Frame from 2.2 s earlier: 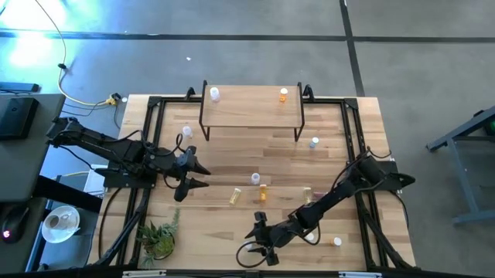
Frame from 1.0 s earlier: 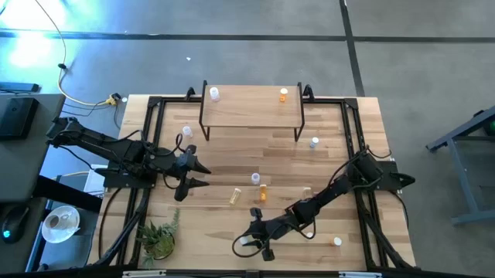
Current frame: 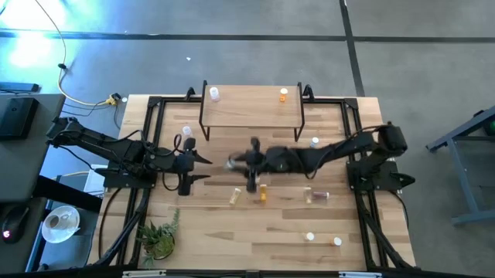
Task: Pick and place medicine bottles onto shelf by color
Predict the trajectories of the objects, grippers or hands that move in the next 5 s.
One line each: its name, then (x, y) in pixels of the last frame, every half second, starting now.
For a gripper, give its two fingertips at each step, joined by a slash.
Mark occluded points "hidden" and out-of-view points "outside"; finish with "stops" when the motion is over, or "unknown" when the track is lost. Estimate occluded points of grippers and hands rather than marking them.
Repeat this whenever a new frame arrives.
blue bottle with white cap: (230, 166) (245, 119) (258, 86) (261, 93) stops
robot's left gripper: (212, 164)/(211, 176) (212, 163)/(211, 175) (211, 158)/(211, 170) (210, 157)/(210, 168) (211, 157)/(210, 168) (210, 157)/(211, 168) (210, 157)/(211, 168) (210, 157)/(211, 168) (210, 157)/(211, 168) (206, 152)/(208, 163) (196, 146)/(201, 155)
robot's right gripper: (229, 166)/(229, 160) (243, 115)/(245, 110) (254, 86)/(258, 82) (259, 93)/(262, 89) (260, 92)/(263, 89) (257, 96)/(261, 93) (259, 97)/(262, 93) (258, 97)/(263, 93) (258, 94)/(263, 89) (259, 89)/(264, 83) (261, 86)/(266, 78)

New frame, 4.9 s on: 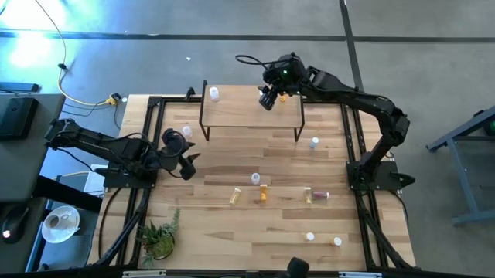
robot's left gripper: (195, 145)/(200, 153) (197, 150)/(202, 159) (180, 140)/(187, 146) (173, 135)/(183, 139) (175, 132)/(186, 136) (177, 129)/(187, 132) (181, 129)/(191, 132) (182, 128)/(192, 131) (184, 128)/(189, 130) (184, 117)/(190, 119) (178, 114)/(185, 116)
robot's right gripper: (259, 88)/(263, 81) (266, 82)/(271, 75) (269, 86)/(273, 78) stops

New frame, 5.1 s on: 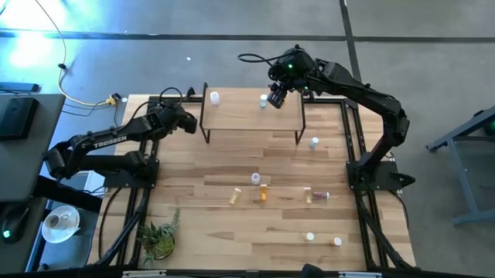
robot's left gripper: (178, 114)/(184, 115) (173, 104)/(179, 106) (182, 89)/(188, 92) (207, 100)/(211, 105) (214, 108)/(218, 113) (216, 105)/(220, 110) (213, 105)/(218, 110) (212, 105)/(218, 111) (211, 102)/(218, 110) (198, 98)/(205, 106) (195, 115)/(201, 123)
robot's right gripper: (269, 86)/(274, 78) (269, 86)/(274, 78) (269, 86)/(274, 78) (270, 86)/(275, 78) (271, 88)/(276, 80) (271, 88)/(276, 80) (271, 88)/(276, 80) (271, 88)/(276, 80) (272, 86)/(277, 78) (275, 95)/(280, 87) (284, 123)/(287, 114)

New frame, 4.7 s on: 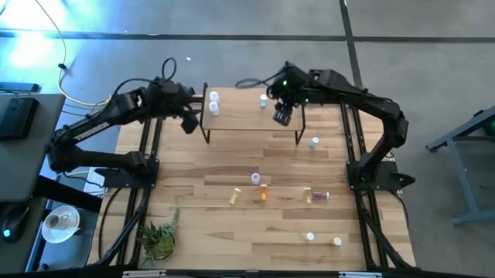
yellow bottle with white cap: (308, 195) (308, 195) (308, 195) (308, 195) (308, 195) (308, 195) (308, 195) (308, 195) (297, 186) (278, 170) (260, 154)
robot's left gripper: (194, 102)/(200, 110) (197, 121)/(202, 129) (204, 128)/(208, 137) (205, 129)/(209, 137) (205, 128)/(209, 137) (205, 128)/(209, 137) (204, 129)/(209, 137) (204, 129)/(209, 137) (204, 129)/(209, 138) (210, 138)/(211, 147) (214, 134)/(214, 145)
robot's right gripper: (276, 107)/(280, 99) (291, 126)/(295, 118) (308, 134)/(314, 129) (307, 161)/(313, 157) (308, 175)/(315, 173) (304, 188)/(312, 185) (304, 191)/(312, 189) (304, 192)/(311, 190) (304, 190)/(308, 189) (280, 175)/(284, 173) (256, 152)/(259, 148)

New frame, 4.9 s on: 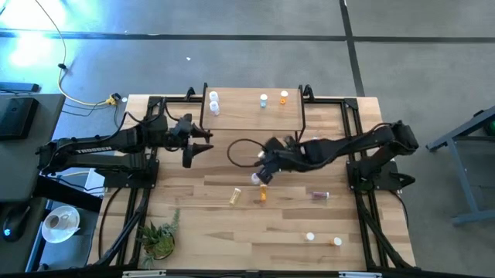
yellow bottle with white cap: (264, 158) (244, 139) (234, 132) (231, 132) (227, 133) (226, 132) (227, 131) stops
robot's left gripper: (213, 136)/(213, 146) (224, 129)/(224, 140) (237, 135)/(236, 146) (236, 130)/(236, 142) (235, 126)/(236, 138) (236, 129)/(236, 134) (237, 131)/(237, 136) (235, 123)/(236, 128) (234, 128)/(235, 133) stops
robot's right gripper: (261, 158)/(264, 154) (242, 132)/(244, 128) (233, 134)/(234, 129) (229, 132)/(231, 127) (224, 134)/(226, 129) (225, 134)/(227, 129) (227, 134)/(229, 129) (232, 136)/(236, 127) (232, 122)/(235, 112) (228, 125)/(231, 115) (227, 131)/(229, 122)

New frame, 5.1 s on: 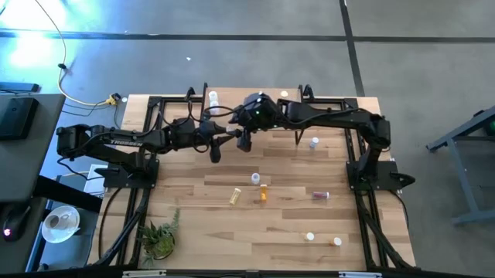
yellow bottle with white cap: (230, 132) (230, 131) (231, 131) (232, 128) (233, 113) (234, 95) (233, 93) (235, 96) stops
robot's left gripper: (233, 131)/(234, 135) (234, 130)/(235, 134) (234, 129)/(235, 134) (233, 129)/(235, 136) (228, 126)/(231, 137) (219, 126)/(222, 137) (215, 123)/(218, 134) stops
robot's right gripper: (227, 132)/(229, 123) (228, 132)/(230, 125) (228, 131)/(229, 126) (229, 132)/(230, 127) (231, 117)/(233, 112) (232, 90)/(235, 85) (228, 94)/(231, 89) (234, 98)/(237, 94) (235, 100)/(239, 96) stops

